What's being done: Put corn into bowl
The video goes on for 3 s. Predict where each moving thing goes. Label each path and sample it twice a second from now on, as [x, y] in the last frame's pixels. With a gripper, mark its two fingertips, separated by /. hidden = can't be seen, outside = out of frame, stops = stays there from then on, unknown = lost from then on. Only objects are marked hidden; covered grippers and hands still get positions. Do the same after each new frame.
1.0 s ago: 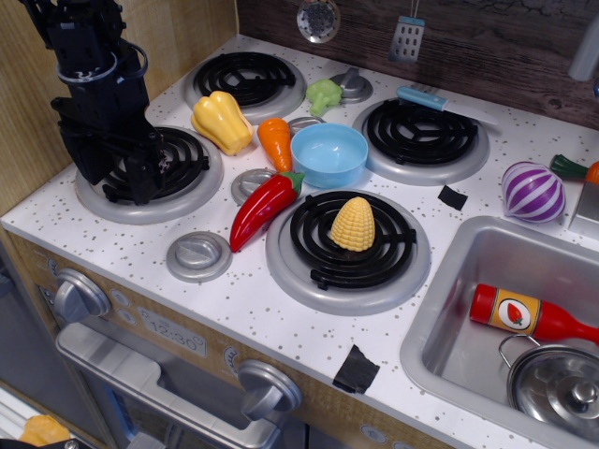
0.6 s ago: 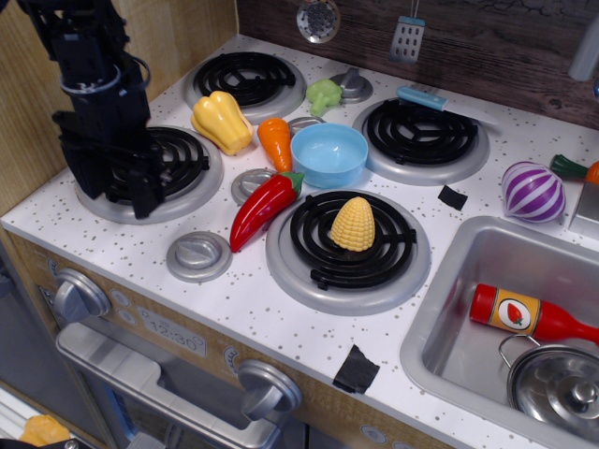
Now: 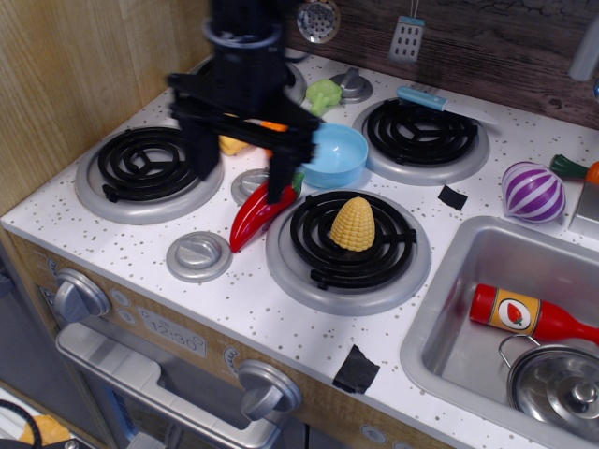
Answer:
yellow toy corn: [353, 225] [353, 225] [353, 225] [354, 226] [338, 222] [331, 158] [330, 151]
black robot gripper: [202, 179]/[273, 202] [292, 196]/[361, 215] [325, 212]/[393, 232] [328, 230]/[379, 243] [313, 225]/[360, 240] [310, 157]/[348, 178] [305, 115]/[348, 143]

